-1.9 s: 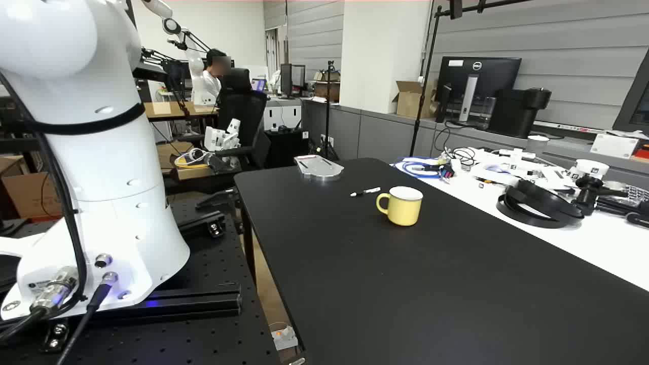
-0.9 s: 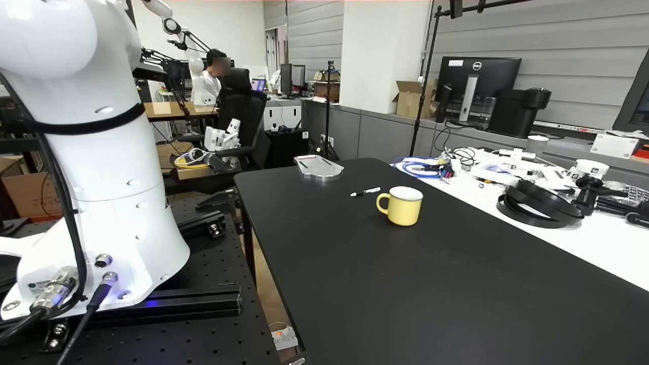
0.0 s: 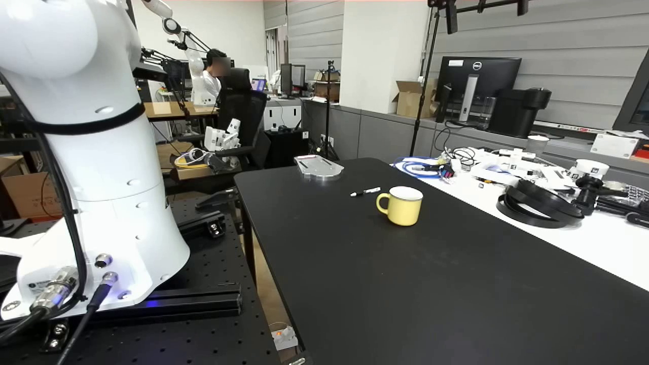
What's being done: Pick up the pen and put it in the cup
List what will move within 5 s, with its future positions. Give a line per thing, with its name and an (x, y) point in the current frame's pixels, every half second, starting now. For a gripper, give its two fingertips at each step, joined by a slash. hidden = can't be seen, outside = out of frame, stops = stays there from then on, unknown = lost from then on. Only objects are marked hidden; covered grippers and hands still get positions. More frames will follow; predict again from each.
black two-finger gripper: (452, 32)/(522, 15) (440, 51)/(495, 39) (410, 61)/(452, 53) (379, 70)/(409, 67) (371, 76)/(399, 75) (371, 77)/(399, 76) (379, 90)/(406, 91) (380, 116)/(406, 119) (367, 140)/(389, 145) (363, 156)/(383, 162) (362, 162)/(381, 168)

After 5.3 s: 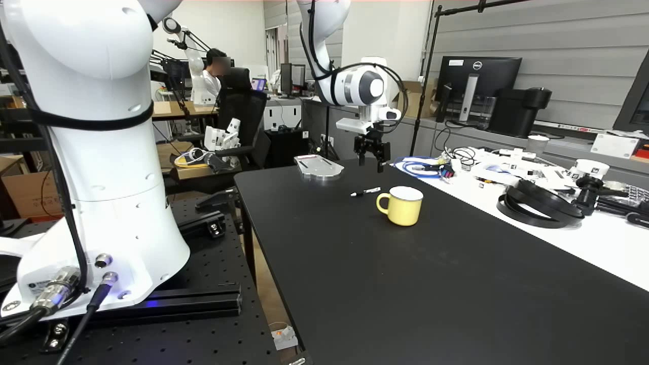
black and white pen: (365, 192) (365, 192) (365, 192) (365, 192) (365, 192) (367, 191) (376, 184) (388, 171) (391, 163) stops
black two-finger gripper: (361, 165)/(380, 172) (360, 169)/(378, 176) (358, 179)/(376, 188) (360, 185)/(372, 192) (362, 191)/(369, 196) (365, 194)/(368, 197) (374, 185)/(377, 188) (386, 171)/(389, 174) (389, 163)/(392, 166) stops

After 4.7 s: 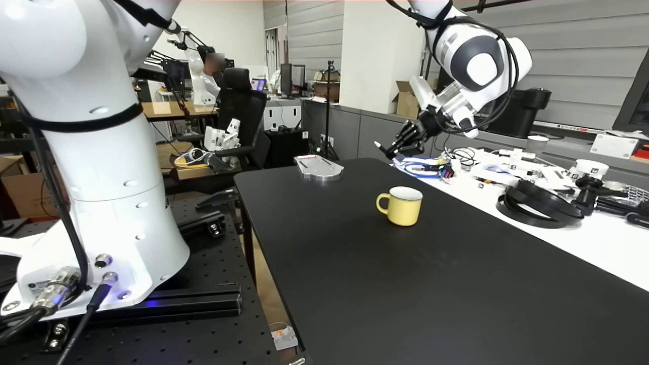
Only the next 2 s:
black and white pen: (388, 155) (389, 163) (392, 176) (397, 191) (401, 202)
black two-finger gripper: (387, 155)/(390, 158) (387, 161)/(390, 165) (389, 165)/(393, 172) (393, 168)/(399, 179) (396, 170)/(403, 185)

